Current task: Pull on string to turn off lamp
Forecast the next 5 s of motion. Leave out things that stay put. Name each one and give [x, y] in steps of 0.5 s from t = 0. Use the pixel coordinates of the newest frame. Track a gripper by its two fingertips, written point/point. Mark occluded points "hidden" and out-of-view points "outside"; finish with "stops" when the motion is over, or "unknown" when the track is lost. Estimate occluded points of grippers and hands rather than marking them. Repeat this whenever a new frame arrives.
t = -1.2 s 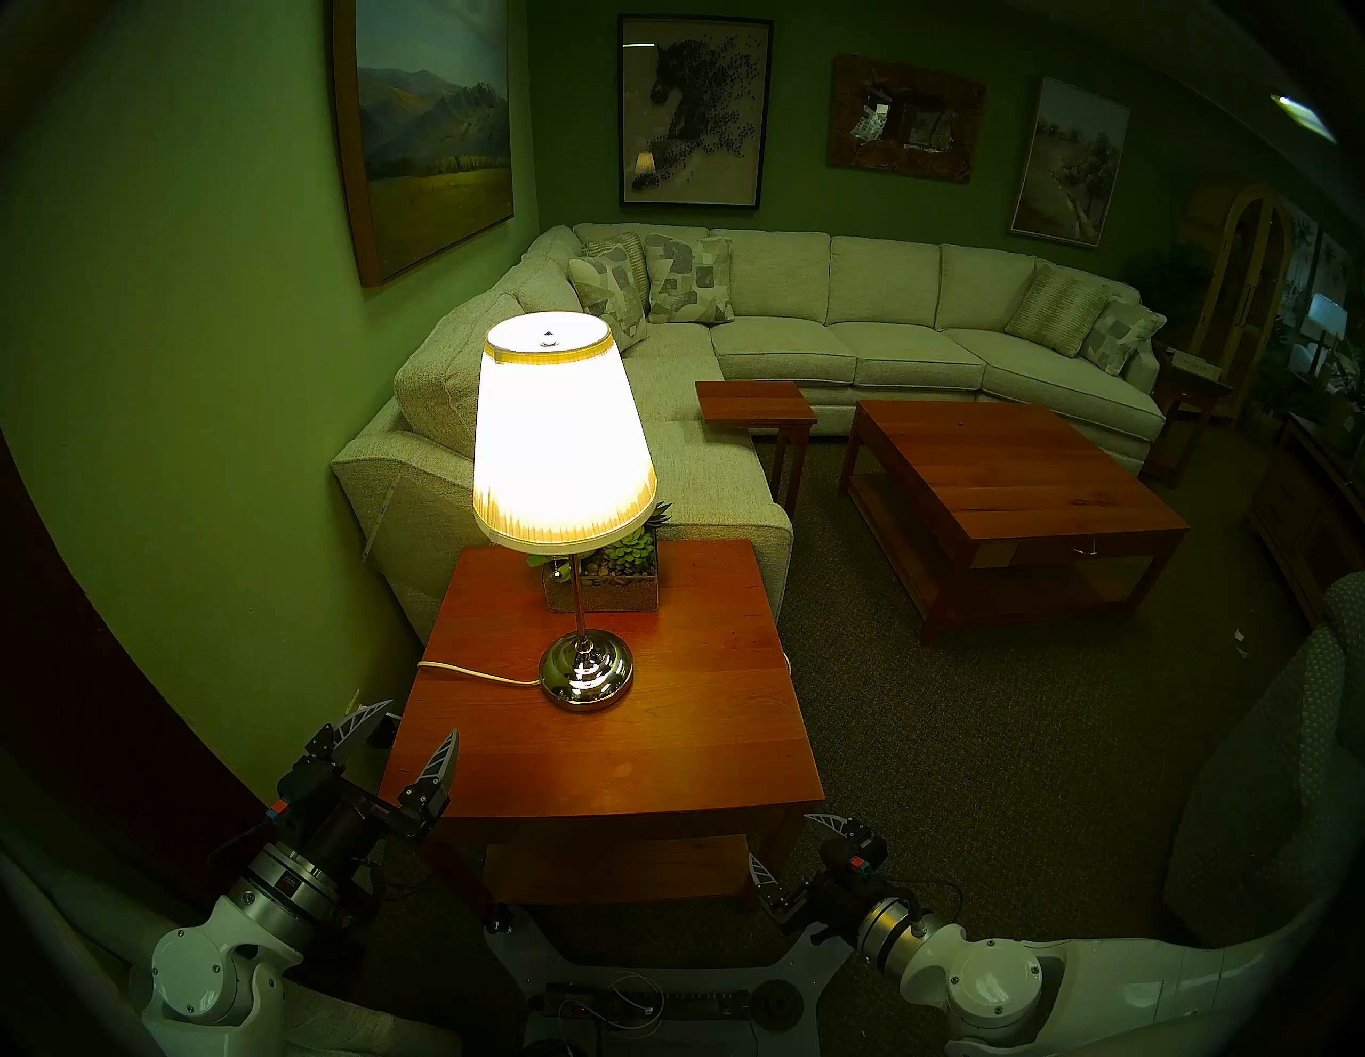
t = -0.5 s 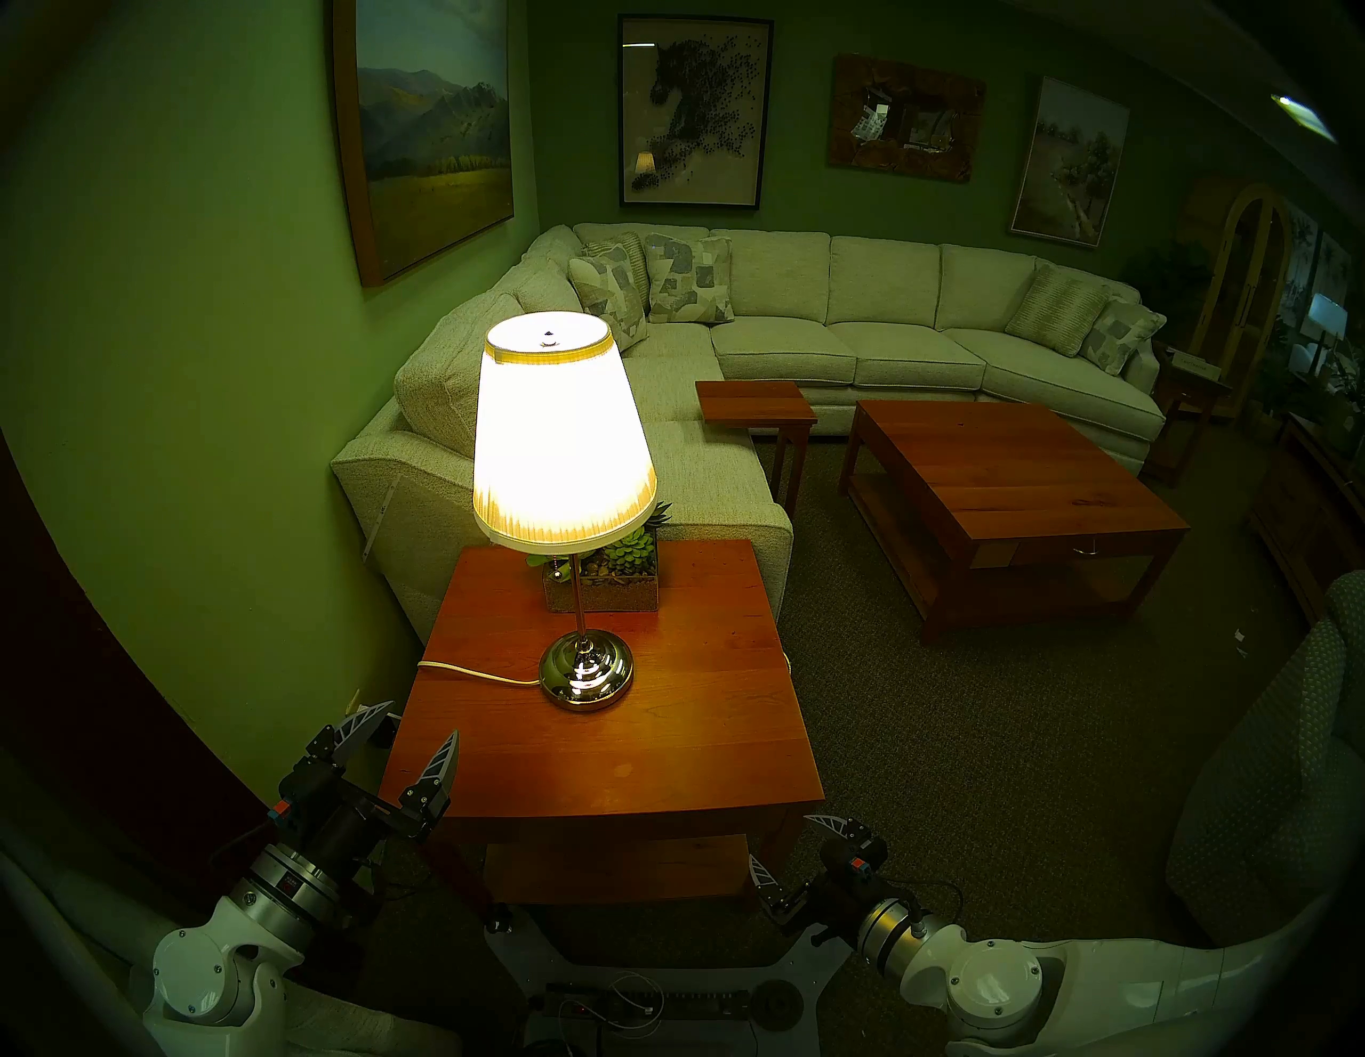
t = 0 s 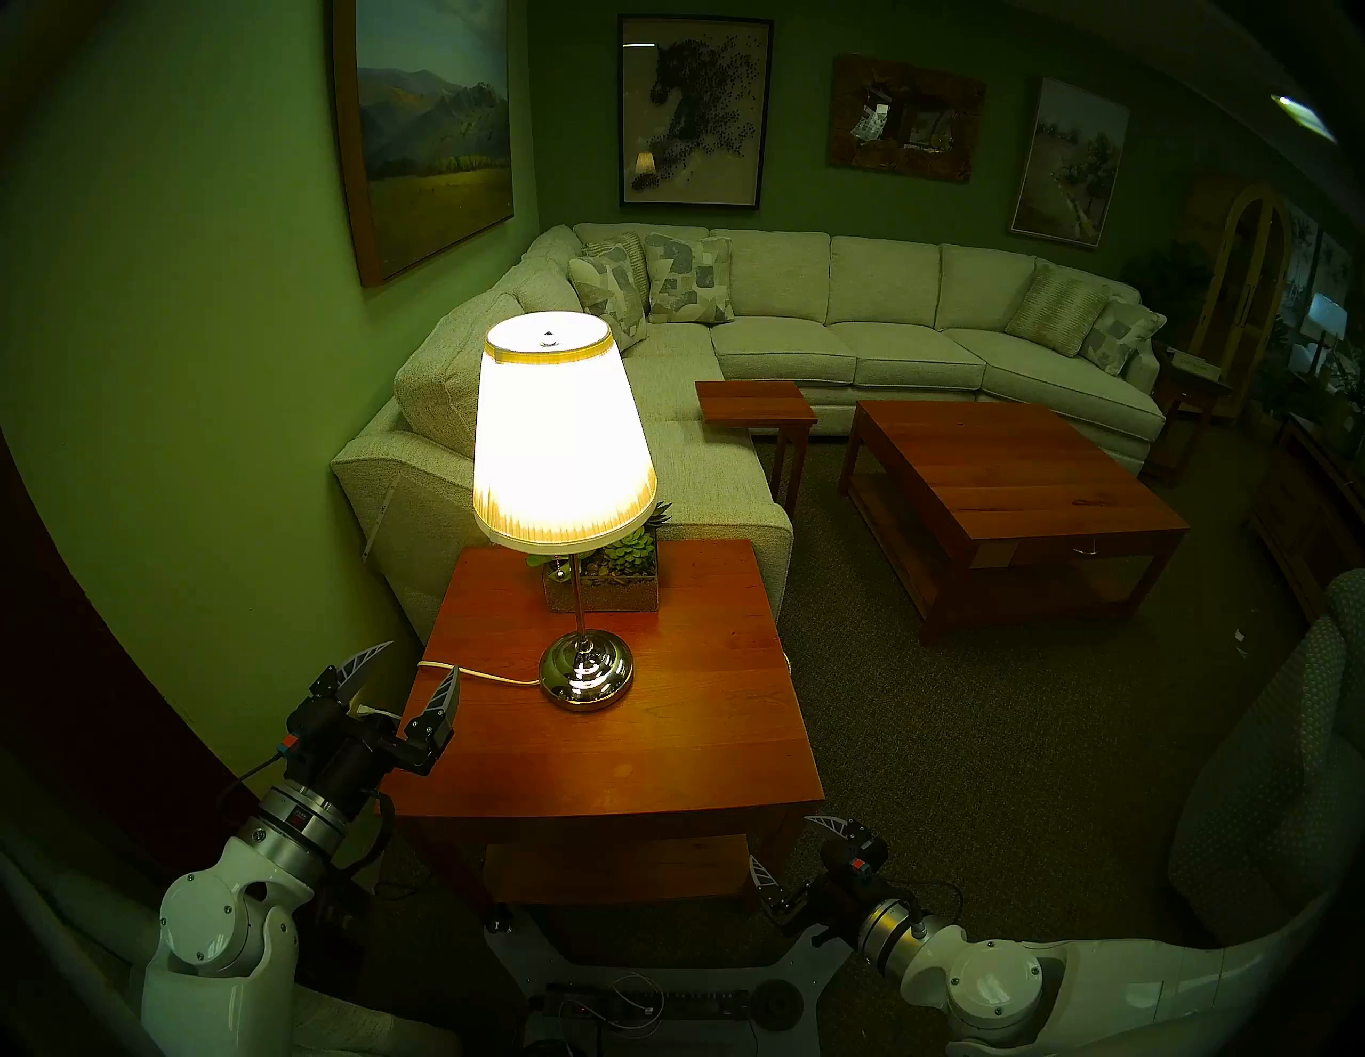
robot's left gripper: [367, 672]/[431, 695] [420, 645]/[481, 664] [440, 623]/[500, 640] [444, 596]/[503, 610] [457, 570]/[515, 583] [474, 557]/[529, 569] [493, 550]/[547, 561] [501, 533]/[554, 546] [529, 555]/[531, 556] [527, 594]/[529, 594] [528, 604]/[530, 605]

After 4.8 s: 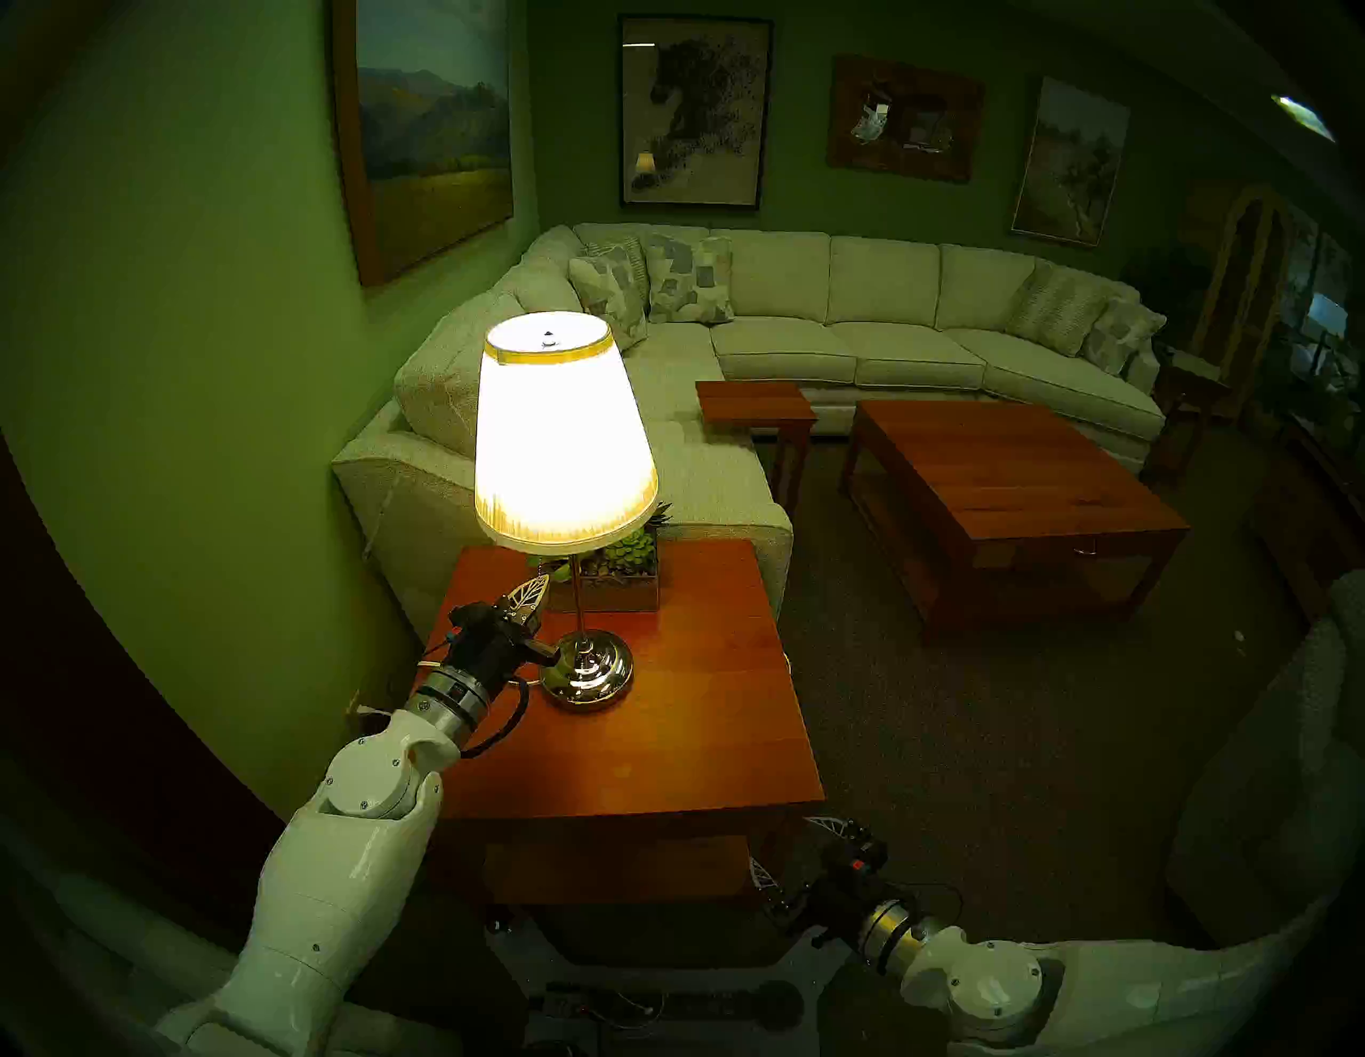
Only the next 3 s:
robot's left gripper: [527, 597]/[529, 598] [529, 614]/[531, 615] [527, 589]/[529, 590] [522, 563]/[524, 564] [456, 627]/[510, 648] [432, 672]/[488, 692] [421, 694]/[478, 714]

